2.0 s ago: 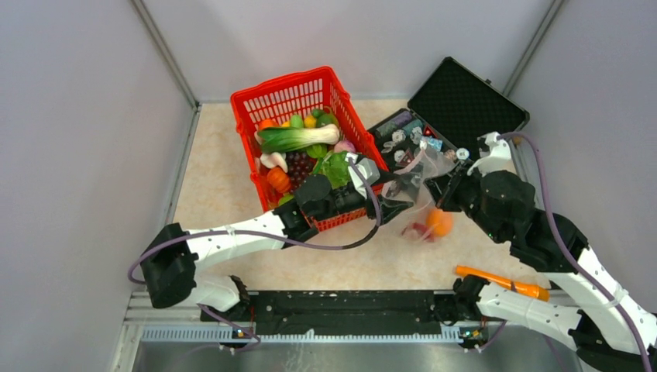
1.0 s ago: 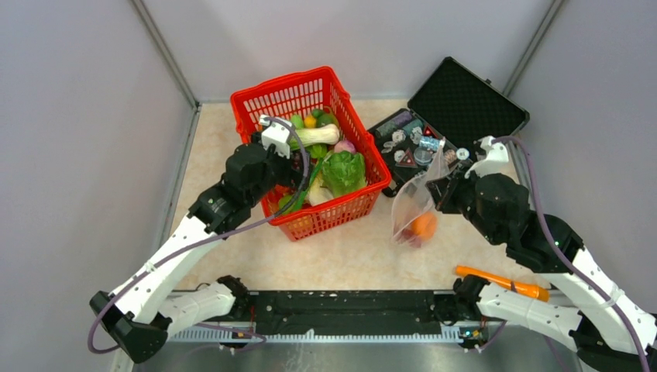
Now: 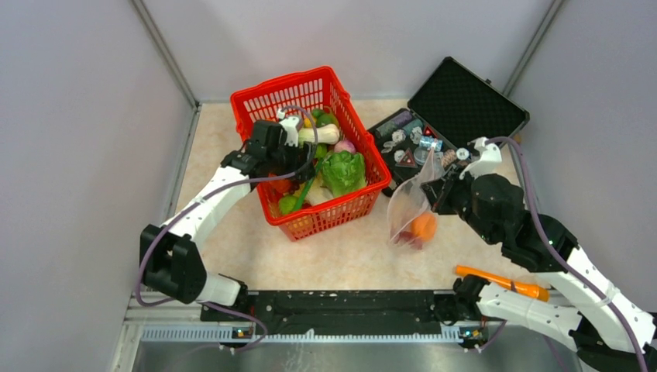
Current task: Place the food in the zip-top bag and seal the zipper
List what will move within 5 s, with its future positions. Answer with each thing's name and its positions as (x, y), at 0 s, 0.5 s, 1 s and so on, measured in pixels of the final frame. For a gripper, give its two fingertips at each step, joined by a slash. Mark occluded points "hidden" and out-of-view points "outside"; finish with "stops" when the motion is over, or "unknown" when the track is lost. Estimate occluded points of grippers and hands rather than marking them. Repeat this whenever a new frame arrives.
clear zip-top bag: (414, 203) (414, 203) (412, 204) (411, 205) (411, 206) (407, 206) (404, 206) (401, 204) stops
green lettuce head: (344, 173) (344, 173) (343, 171) (342, 168) (341, 165) (333, 152) (331, 144) (360, 167) (370, 171) (371, 167) (373, 162)
robot's left gripper: (296, 170)/(316, 174) (298, 150)/(321, 159) (324, 165)/(341, 173) (338, 172)/(347, 176) (336, 164)/(336, 164) (320, 152)/(320, 152) (317, 148)/(317, 148) (344, 171)/(344, 171) (363, 180)/(363, 180) (357, 171)/(357, 171) (363, 169)/(363, 169)
robot's right gripper: (423, 184)/(423, 184) (423, 183)/(423, 183) (423, 183)/(423, 183) (421, 184)/(421, 184) (420, 186)/(420, 186) (418, 187)/(418, 187) (407, 185)/(407, 185) (400, 178)/(400, 178) stops

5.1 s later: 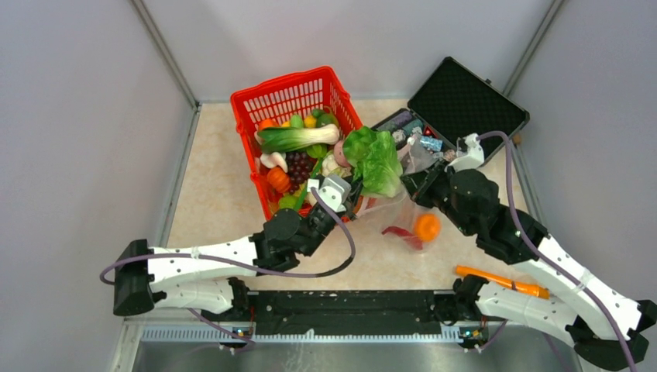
clear zip-top bag: (400, 201) (407, 195) (401, 195) (411, 200) (423, 200) (421, 196) (425, 197) (427, 196) (430, 194) (426, 195) (421, 196)
green lettuce head: (374, 161) (372, 162) (361, 151) (394, 165) (412, 170) (407, 165) (398, 167) (401, 175) (405, 180) (404, 183) (402, 187)
orange fruit: (427, 227) (434, 216) (414, 223) (419, 228) (442, 223) (429, 223) (443, 222) (443, 213) (447, 205) (439, 206) (430, 210)
red chili pepper: (403, 235) (416, 232) (393, 232) (401, 239) (426, 237) (412, 234) (429, 236) (439, 231) (448, 222) (442, 221) (435, 226)
robot's left gripper: (368, 173)/(368, 173) (369, 173)/(369, 173) (359, 164)/(359, 164) (403, 189)/(403, 189) (402, 179)/(402, 179) (400, 175)/(400, 175) (392, 172)/(392, 172) (408, 195)/(408, 195) (412, 199)/(412, 200) (400, 195)/(416, 223) (378, 179)/(398, 210)
robot's right gripper: (403, 176)/(403, 176) (400, 170)/(400, 170) (399, 175)/(399, 175) (429, 184)/(429, 184) (438, 180)/(438, 180) (433, 179)/(433, 179) (427, 177)/(427, 177) (423, 174)/(423, 174) (424, 171)/(424, 171) stops

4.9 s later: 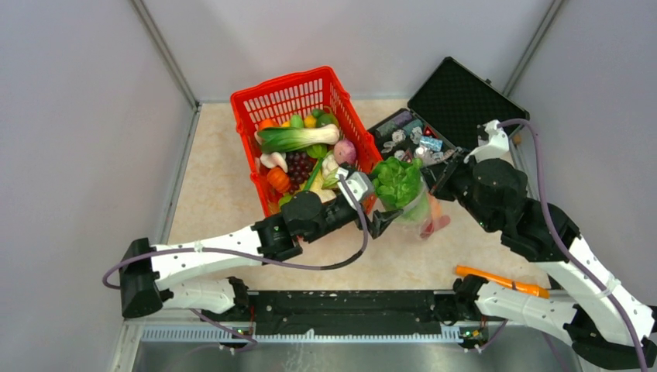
clear zip-top bag: (421, 197) (426, 186) (427, 185) (429, 188) (426, 188) (422, 182) (421, 178) (414, 186) (401, 201) (399, 210) (400, 213)
green lettuce head: (400, 187) (412, 189) (413, 190) (419, 196) (413, 191) (407, 185) (404, 180) (404, 182) (404, 188) (406, 199) (406, 215)
orange fruit: (430, 210) hidden hidden hidden hidden hidden hidden hidden (373, 246) (381, 247) (391, 244)
red chili pepper: (435, 226) hidden hidden (456, 214) (447, 215) (441, 208) (442, 200) (421, 215) (383, 244) (372, 257) (381, 255)
robot's left gripper: (381, 179)/(402, 210) (400, 192)/(407, 211) (404, 183)/(416, 205) (373, 169)/(389, 204) (381, 217)/(394, 246) (395, 220)/(412, 239) (404, 206)/(413, 212) (407, 208)/(407, 208) (397, 184)/(397, 184) (398, 205)/(398, 205) (362, 184)/(384, 212)
robot's right gripper: (423, 168)/(423, 168) (413, 168)/(413, 168) (416, 173)/(416, 173) (436, 171)/(436, 171) (431, 164)/(431, 164) (427, 159)/(427, 159) (423, 155)/(423, 155) (424, 157)/(424, 157) (435, 168)/(435, 168) (428, 185)/(428, 185) (427, 192)/(427, 192)

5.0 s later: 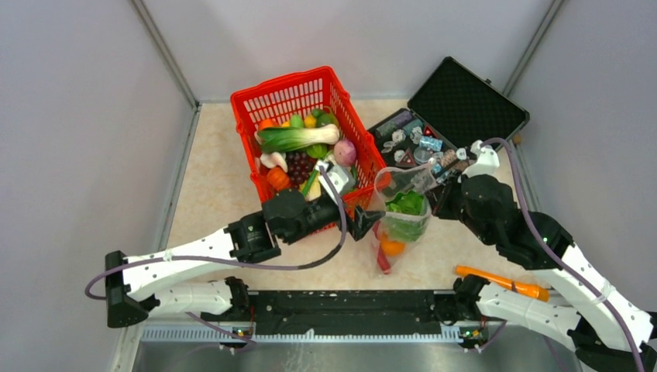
clear zip-top bag: (400, 214) (400, 220) (400, 219) (402, 218) (410, 214) (417, 208) (413, 198) (406, 203) (411, 212) (431, 197) (422, 216)
green lettuce head: (406, 217) (402, 218) (402, 220) (403, 221) (412, 220) (418, 218) (411, 211) (401, 216) (411, 228) (432, 208) (421, 228)
orange fruit: (392, 244) (395, 245) (397, 246) (398, 247) (396, 243) (399, 238) (418, 230) hidden hidden (448, 192) (448, 223)
red chili pepper: (382, 255) (391, 261) (392, 261) (393, 260) (391, 255) (396, 249) (406, 239) (383, 241) (384, 259) hidden (450, 246)
robot's left gripper: (362, 183)/(384, 211) (364, 169)/(389, 189) (361, 177)/(382, 202) (378, 207)/(386, 215) (399, 199)/(399, 199) (403, 189)/(403, 189) (397, 188)/(397, 188) (406, 192)/(406, 192) (396, 208)/(396, 208) (402, 194)/(405, 198) (363, 182)/(383, 201)
robot's right gripper: (427, 192)/(427, 192) (426, 190)/(426, 190) (421, 188)/(421, 188) (417, 187)/(417, 187) (447, 185)/(447, 185) (456, 186)/(456, 186) (415, 186)/(415, 186) (467, 179)/(467, 179) (419, 196)/(419, 196) (458, 179)/(458, 179) (418, 192)/(418, 192)

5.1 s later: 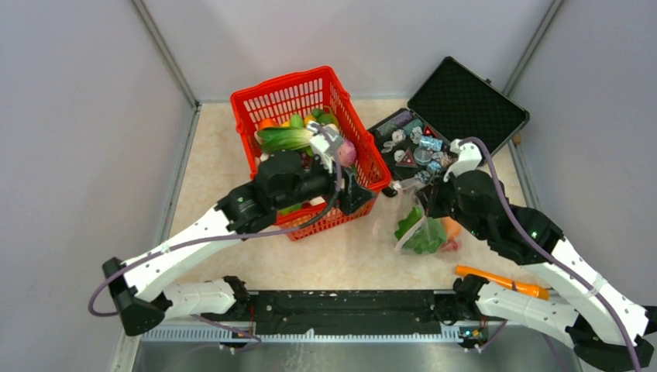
clear zip-top bag: (421, 219) (396, 216) (405, 217) stops
green lettuce head: (420, 231) (399, 229) (407, 231) stops
red onion: (344, 152) (344, 152) (344, 152) (344, 152) (344, 152) (344, 152) (344, 151) (343, 149) (337, 145) (350, 167) (379, 205)
orange fruit: (449, 228) (409, 219) (412, 218) (414, 218) (415, 218) (415, 218) (414, 218) stops
robot's left gripper: (353, 174)/(375, 194) (297, 156)/(327, 165) (304, 174)/(324, 179) (314, 183)/(317, 184) (311, 174)/(311, 174) (286, 155)/(313, 154) (308, 145)/(331, 147) (335, 148)/(357, 157) (336, 148)/(352, 156) (331, 140)/(347, 153) (376, 199)/(379, 224)

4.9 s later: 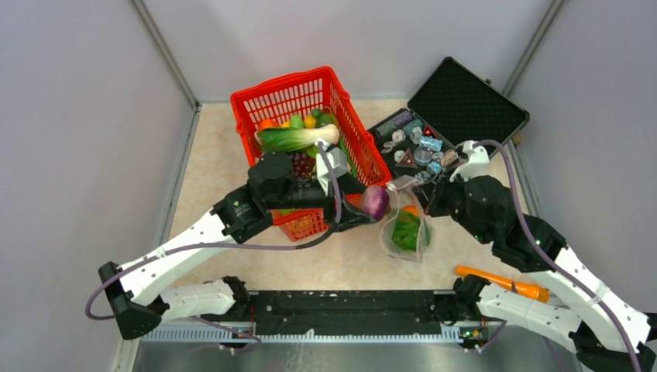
clear zip-top bag: (407, 219) (410, 215) (411, 211) (416, 211) (433, 211) (432, 221) (428, 222) (426, 221) (436, 214) (432, 210) (414, 217)
green lettuce head: (410, 231) (411, 230) (409, 225) (410, 224) (428, 225) (427, 234) (423, 236) (421, 236) (430, 227) (426, 221) (406, 231)
red onion: (375, 202) (409, 225) hidden (422, 194) (428, 197) (432, 201) (433, 204) (435, 206) (441, 207) (439, 205) (432, 215)
orange fruit: (410, 216) (413, 214) (416, 213) (430, 228) (456, 235) (451, 248) (443, 245) (440, 241) (456, 231) (443, 227) (418, 239)
red chili pepper: hidden hidden hidden (415, 247) (439, 250) (433, 264) (427, 262) (426, 259) (445, 248) (431, 242) (398, 254)
robot's left gripper: (372, 195)/(377, 219) (407, 214)/(412, 239) (391, 190)/(405, 212) (415, 177)/(430, 198) (432, 183)/(445, 204) (440, 191)/(451, 217) (432, 197)/(443, 220) (426, 208)/(432, 220) (426, 203)/(435, 216) (422, 186)/(435, 200) (410, 181)/(425, 202)
robot's right gripper: (414, 187)/(414, 187) (420, 182)/(420, 182) (426, 183)/(426, 183) (434, 185)/(434, 185) (438, 184)/(438, 184) (437, 185)/(437, 185) (449, 186)/(449, 186) (449, 187)/(449, 187) (443, 187)/(443, 187) (447, 186)/(447, 186) (448, 185)/(448, 185)

